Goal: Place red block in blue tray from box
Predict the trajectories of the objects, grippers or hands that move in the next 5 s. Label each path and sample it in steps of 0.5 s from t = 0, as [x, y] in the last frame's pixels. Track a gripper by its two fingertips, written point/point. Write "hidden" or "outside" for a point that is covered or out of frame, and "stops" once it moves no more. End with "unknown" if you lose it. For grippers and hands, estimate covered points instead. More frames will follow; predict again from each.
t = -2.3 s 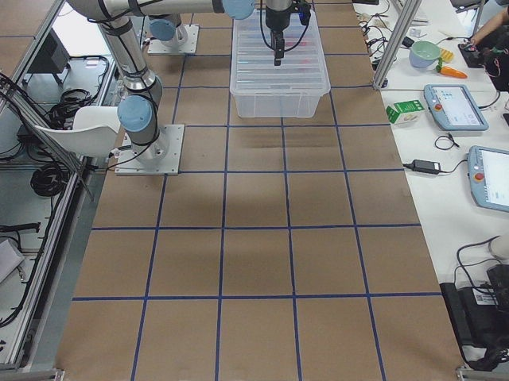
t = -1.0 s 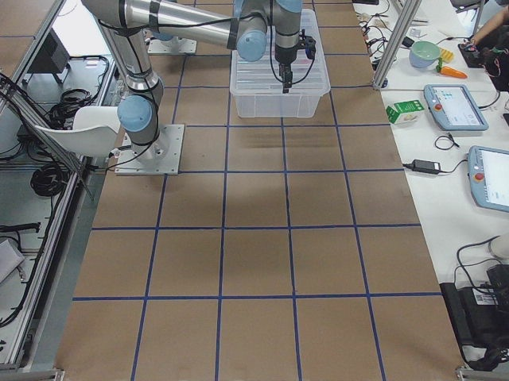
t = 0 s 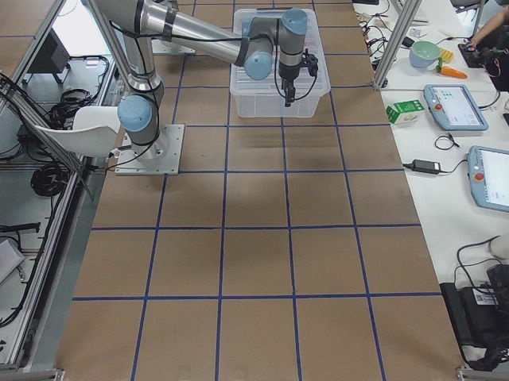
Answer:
clear plastic box lid: [279, 52] [279, 57] [280, 61] [280, 67] [280, 75] [280, 83] [279, 90] stops
robot's left gripper: outside outside outside outside outside outside outside/[267, 8] [272, 8]/[272, 18] [276, 18]/[275, 28] [275, 27]/[274, 36] [272, 37]/[272, 45]
robot's right gripper: [284, 90]/[288, 106] [285, 94]/[289, 110] [286, 102]/[291, 118] [287, 109]/[293, 126] [287, 118]/[294, 136] [286, 129]/[294, 147] [284, 138]/[291, 157] [285, 133]/[292, 152] [272, 103]/[278, 124] [261, 83]/[263, 102] [274, 62]/[275, 79]

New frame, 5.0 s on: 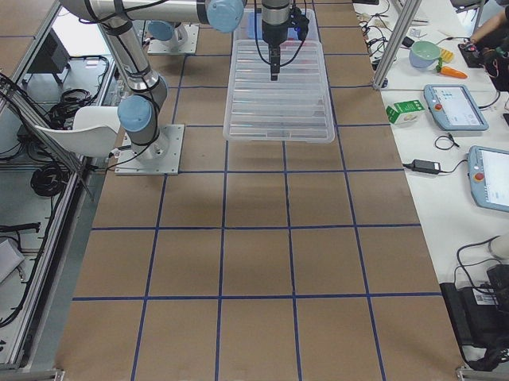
robot's left gripper: [272, 36]/[272, 45] [270, 43]/[270, 52] [269, 47]/[269, 55] [270, 50]/[269, 54] [276, 44]/[276, 47] [282, 22]/[283, 26] outside outside [279, 8]/[279, 11] [278, 17]/[279, 20] [276, 20]/[277, 23]
robot's right gripper: [273, 63]/[274, 80] [278, 57]/[279, 72] [279, 57]/[279, 73] [279, 57]/[280, 72] [278, 57]/[280, 72] [278, 57]/[279, 72] [278, 58]/[280, 73] [278, 74]/[283, 91] [268, 113]/[275, 133] [267, 144]/[273, 165] [272, 154]/[274, 175]

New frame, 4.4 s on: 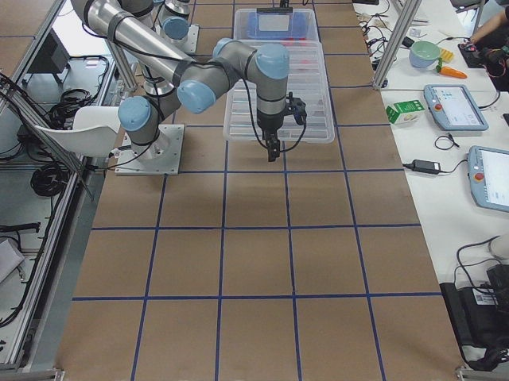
clear plastic box lid: [279, 91] [279, 91] [280, 86] [280, 80] [281, 73] [280, 65] [280, 60] [279, 56] stops
robot's left gripper: [278, 16]/[279, 19] [277, 20]/[277, 23] [275, 22]/[275, 25] [276, 15]/[276, 23] outside/[282, 1] outside outside outside outside stops
robot's right gripper: [266, 139]/[272, 159] [271, 154]/[274, 175] [275, 148]/[275, 168] [278, 135]/[280, 154] [280, 123]/[282, 141] [282, 111]/[284, 127] [282, 100]/[284, 116] [283, 97]/[285, 112] [289, 88]/[292, 103] [278, 62]/[279, 78] [271, 51]/[272, 68]

